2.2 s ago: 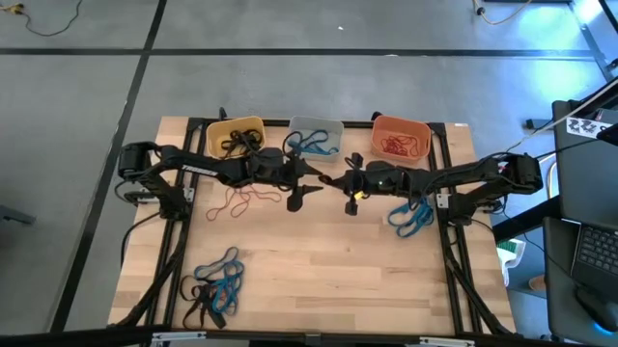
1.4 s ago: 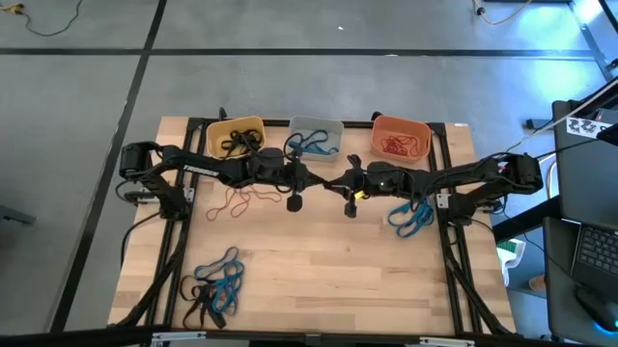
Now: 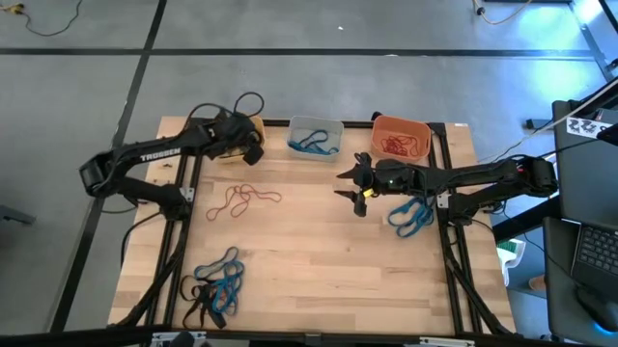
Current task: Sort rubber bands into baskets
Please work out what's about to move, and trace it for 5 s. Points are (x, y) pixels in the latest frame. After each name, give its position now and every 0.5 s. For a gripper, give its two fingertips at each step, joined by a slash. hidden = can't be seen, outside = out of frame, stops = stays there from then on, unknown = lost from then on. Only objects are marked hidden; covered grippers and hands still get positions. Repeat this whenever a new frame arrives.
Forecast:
thin red rubber band: (262, 194) (262, 194) (262, 194) (262, 194) (262, 194) (262, 194) (262, 193) (263, 193) hidden hidden (310, 195)
robot's left gripper: (247, 135)/(248, 136) (244, 135)/(249, 140) (253, 147)/(258, 155) (265, 172)/(267, 181) (268, 189)/(269, 197) (268, 193)/(269, 201) (269, 190)/(269, 195) (269, 196)/(269, 196) (283, 191)/(283, 191) (302, 186)/(302, 186) (312, 191)/(312, 191)
robot's right gripper: (335, 191)/(337, 177) (335, 191)/(337, 177) (335, 191)/(337, 177) (335, 191)/(337, 177) (335, 191)/(337, 177) (335, 191)/(337, 177) (335, 191)/(337, 177) (335, 191)/(337, 177) (335, 191)/(337, 177) (325, 196)/(326, 182) (312, 200)/(312, 186)

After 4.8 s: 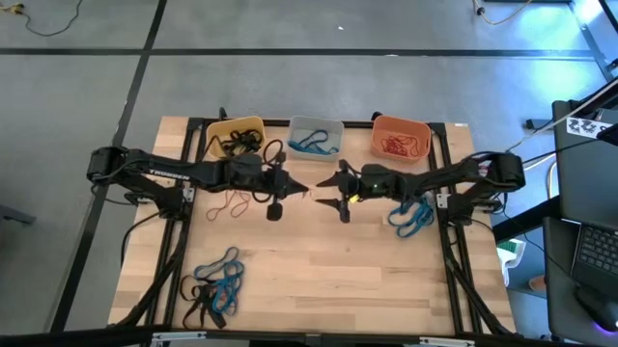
thin red rubber band: (305, 192) (312, 197) (314, 199) (331, 179) hidden hidden hidden (398, 147) hidden (398, 146) (398, 146)
robot's left gripper: (307, 190)/(307, 190) (317, 192)/(317, 192) (317, 192)/(317, 192) (308, 180)/(308, 189) (304, 178)/(304, 186) stops
robot's right gripper: (316, 200)/(316, 186) (311, 204)/(310, 190) (311, 199)/(311, 198) (324, 178)/(324, 178) (378, 137)/(378, 137) (397, 126)/(397, 126) (400, 137)/(400, 136) (396, 144)/(404, 139) (379, 164)/(387, 156) (385, 202)/(392, 193) (386, 226)/(393, 218)

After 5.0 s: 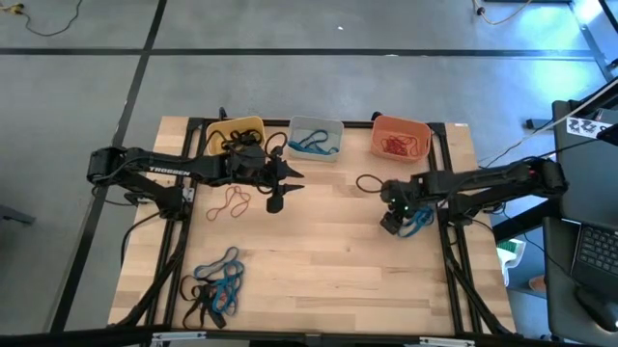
blue rubber band: (404, 214) (404, 214) (404, 214) (381, 199) (352, 176) (345, 132) (332, 128) (327, 135) (322, 140) stops
blue rubber band: (412, 213) (412, 213) (412, 213) (405, 212) (395, 208) stops
robot's right gripper: (386, 226)/(393, 218) (385, 229)/(391, 224) (384, 224)/(384, 223) (363, 203)/(363, 203) (351, 174)/(351, 173) (347, 144)/(347, 143) (330, 124)/(331, 124) (326, 129)/(327, 129) (326, 139)/(329, 134) (338, 141)/(344, 131) (367, 172)/(372, 163)

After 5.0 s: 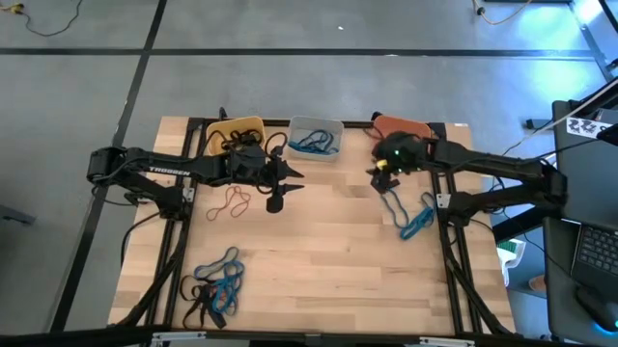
blue rubber band: (395, 208) (395, 208) (395, 208) (393, 206) (390, 204) (387, 201) (366, 175) (344, 149) (329, 134) (323, 137) (319, 139)
robot's right gripper: (367, 172)/(372, 163) (379, 198)/(386, 189) (381, 207)/(387, 199) (380, 203)/(386, 196) (380, 200)/(381, 199) (369, 189)/(369, 189) (348, 173)/(348, 172) (331, 144)/(332, 144) (325, 125)/(326, 125) (326, 131)/(330, 125) (331, 146)/(337, 135)

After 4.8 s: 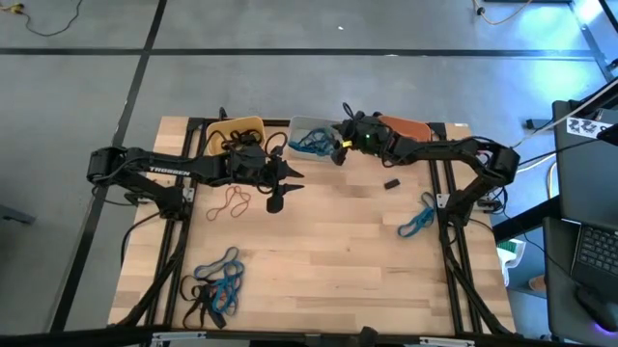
thin red rubber band: (240, 202) (240, 202) (240, 202) hidden hidden hidden hidden hidden (290, 211) (299, 209) (300, 210)
robot's left gripper: (304, 178)/(304, 186) (303, 178)/(303, 187) (302, 192)/(302, 200) (259, 211)/(260, 219) (238, 205)/(243, 211) (240, 201)/(245, 207) (246, 204)/(246, 205) (273, 204)/(273, 204) (293, 208)/(293, 208) (300, 203)/(300, 204) (304, 199)/(304, 200)
robot's right gripper: (326, 137)/(332, 127) (337, 178)/(340, 165) (333, 216)/(333, 203) (328, 221)/(328, 208) (327, 221)/(327, 208) (327, 221)/(327, 208) (327, 221)/(327, 208) (320, 219)/(321, 206) (305, 213)/(305, 199) (302, 212)/(302, 197) (297, 210)/(298, 196)

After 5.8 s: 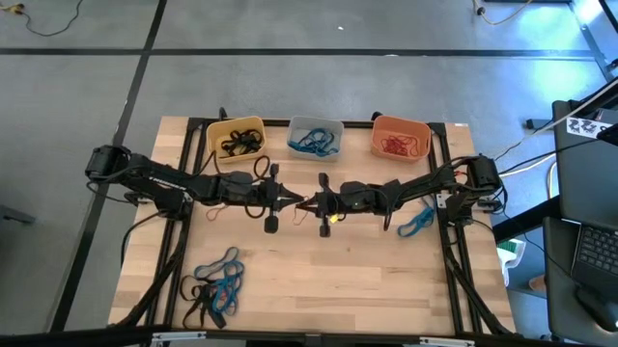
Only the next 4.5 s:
thin red rubber band: (301, 211) (305, 204) (333, 175) (363, 144) (373, 141) (382, 138) (386, 142) hidden hidden hidden
robot's left gripper: (304, 199)/(304, 200) (292, 199)/(293, 207) (277, 203)/(278, 211) (279, 203)/(280, 210) (279, 202)/(280, 209) (279, 202)/(280, 209) (279, 202)/(280, 209) (278, 202)/(280, 209) (260, 196)/(263, 202) (234, 193)/(240, 198)
robot's right gripper: (296, 207)/(296, 207) (301, 200)/(301, 200) (333, 169)/(333, 169) (368, 131)/(369, 131) (386, 116)/(386, 116) (391, 122)/(391, 122) (386, 129)/(392, 125) (388, 148)/(397, 139) (376, 143)/(385, 134) (365, 159)/(373, 148)

